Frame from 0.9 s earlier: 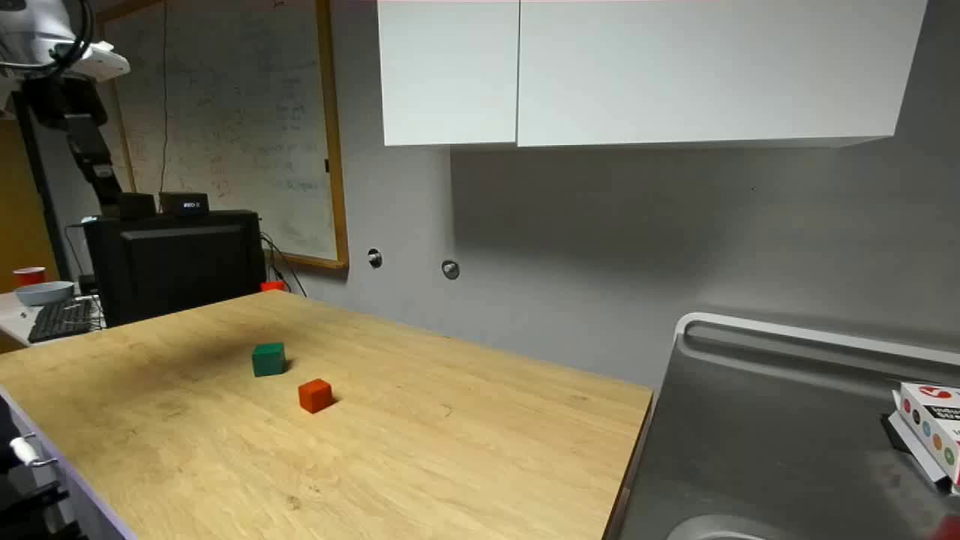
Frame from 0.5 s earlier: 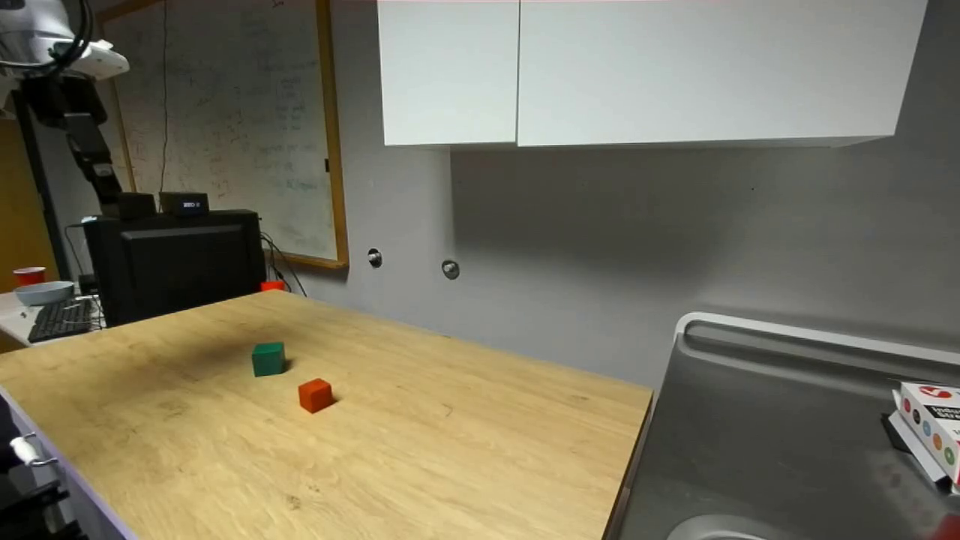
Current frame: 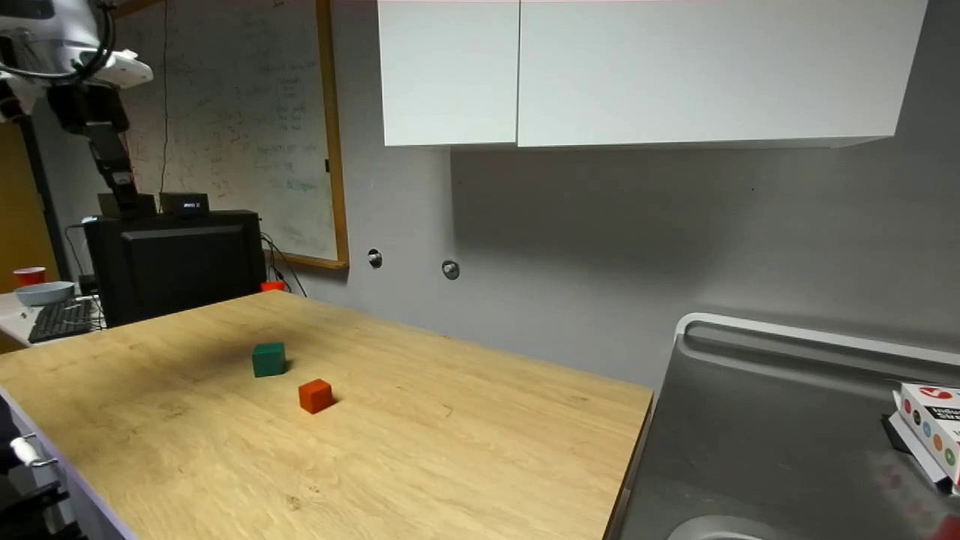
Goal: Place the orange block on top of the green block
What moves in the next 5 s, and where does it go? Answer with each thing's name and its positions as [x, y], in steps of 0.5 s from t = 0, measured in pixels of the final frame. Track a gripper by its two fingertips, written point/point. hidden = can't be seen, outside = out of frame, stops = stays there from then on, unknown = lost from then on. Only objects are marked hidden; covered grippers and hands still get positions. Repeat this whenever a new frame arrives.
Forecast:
orange block: [315, 396] [315, 396] [315, 396] [316, 396] [316, 396] [335, 391] [346, 389] stops
gripper: [132, 200]/[131, 209] [230, 262]/[231, 256] [279, 327]/[285, 307] [290, 371]/[301, 348] [291, 403]/[303, 380] [308, 403]/[312, 393] [323, 384]/[323, 384] [332, 382]/[335, 372] [352, 389]/[359, 370] [348, 393]/[355, 375] [344, 404]/[349, 391]

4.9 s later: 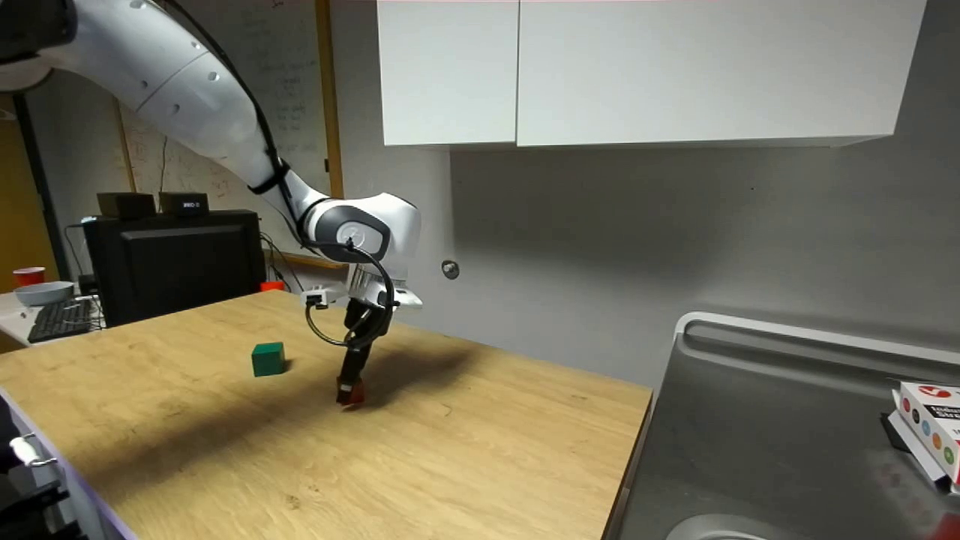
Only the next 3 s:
orange block: [351, 393] [348, 384] [340, 357] [316, 339] [287, 334] [266, 334] [259, 335]
gripper: [344, 402]/[350, 387] [345, 399]/[348, 391] [342, 366]/[343, 360] [320, 345]/[320, 342] [285, 338]/[283, 337] [265, 342]/[262, 340] [256, 344]/[255, 341]

